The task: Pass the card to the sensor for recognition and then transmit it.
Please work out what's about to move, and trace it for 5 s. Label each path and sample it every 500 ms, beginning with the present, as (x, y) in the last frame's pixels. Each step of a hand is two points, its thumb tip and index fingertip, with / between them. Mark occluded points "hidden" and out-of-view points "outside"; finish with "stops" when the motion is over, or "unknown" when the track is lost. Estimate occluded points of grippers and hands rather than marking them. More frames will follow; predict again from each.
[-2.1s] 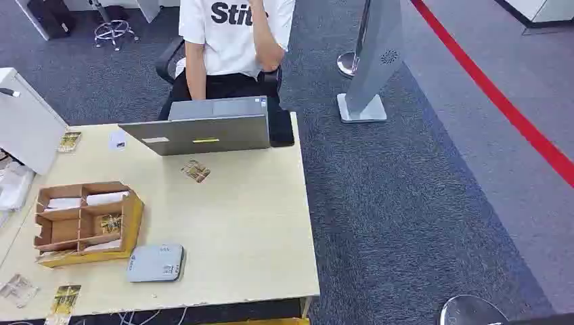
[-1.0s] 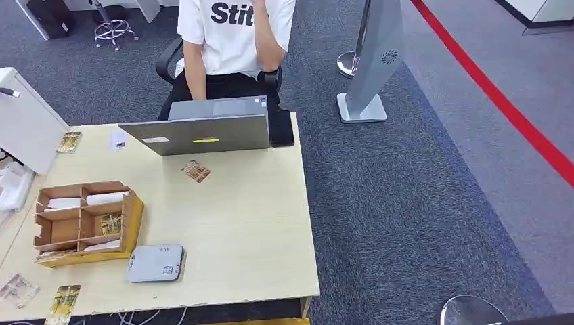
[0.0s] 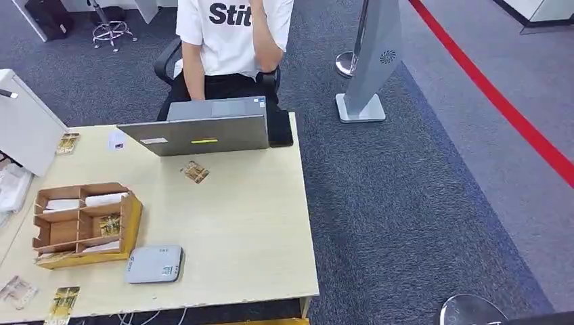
white printed card: (117, 140) (117, 140) (119, 140) (134, 117) (92, 105) hidden (6, 107) (10, 116) (82, 197) (103, 243) (114, 256)
robot hand: outside outside (16, 304)/(0, 319) (54, 211)/(0, 235) (33, 165)/(0, 170) outside outside outside (88, 198)/(82, 188) (110, 245)/(97, 237) (120, 259)/(106, 250)
human hand on the left: outside (213, 101)/(206, 108) (139, 119)/(117, 133) (136, 118)/(129, 118) (94, 95)/(87, 101) (18, 89)/(16, 83) (4, 101)/(0, 97) (55, 97)/(30, 92) outside outside outside

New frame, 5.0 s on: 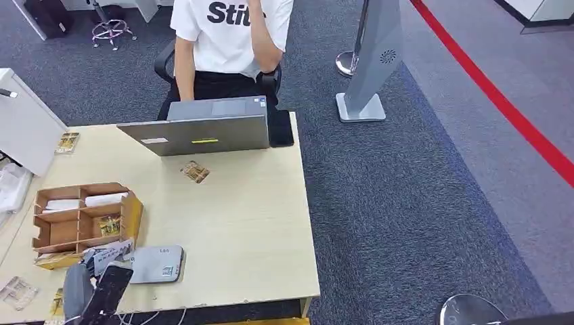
white printed card: (114, 256) (125, 259) (107, 217) (89, 175) (85, 150) (104, 150) (123, 150) (134, 150) stops
robot hand: (120, 259)/(106, 250) (126, 264)/(113, 254) (109, 221)/(97, 210) (92, 178)/(81, 166) (83, 157)/(68, 137) (85, 168)/(60, 133) (88, 178)/(51, 128) (84, 201)/(46, 142) (71, 240)/(46, 182) (58, 280)/(45, 223) (53, 292)/(42, 236)
human hand on the left: outside outside outside outside (115, 91)/(102, 96) (100, 108)/(88, 112) (85, 125)/(75, 129) (76, 136)/(66, 139) outside outside outside

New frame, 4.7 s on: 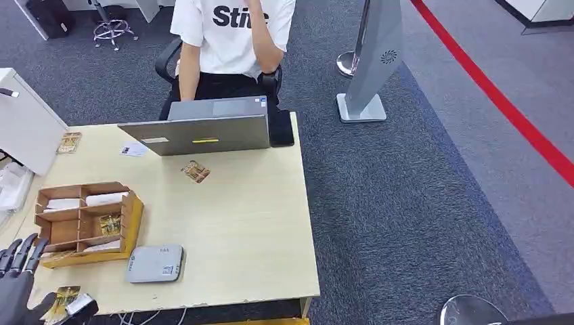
yellow divided cardboard box: (88, 224) (88, 224) (88, 224) (88, 224) (88, 224) (88, 224) (85, 229) (80, 238) (74, 246) (71, 249) (70, 250)
gold picture card: hidden hidden hidden hidden hidden hidden hidden hidden (163, 73) hidden (58, 111)
brown picture card: hidden hidden hidden hidden hidden hidden hidden hidden (6, 205) (7, 176) (14, 136)
robot hand: (53, 295)/(45, 239) (52, 289)/(40, 235) (50, 277)/(36, 225) (49, 268)/(34, 217) (62, 268)/(50, 217) (73, 269)/(64, 220) (72, 268)/(69, 240) (50, 251)/(50, 235) (20, 222)/(18, 206) (6, 180)/(5, 163) (9, 137)/(11, 115)
human hand on the left: outside outside outside outside outside outside outside outside (175, 85)/(170, 95) (105, 106)/(98, 108) (28, 127)/(11, 124)

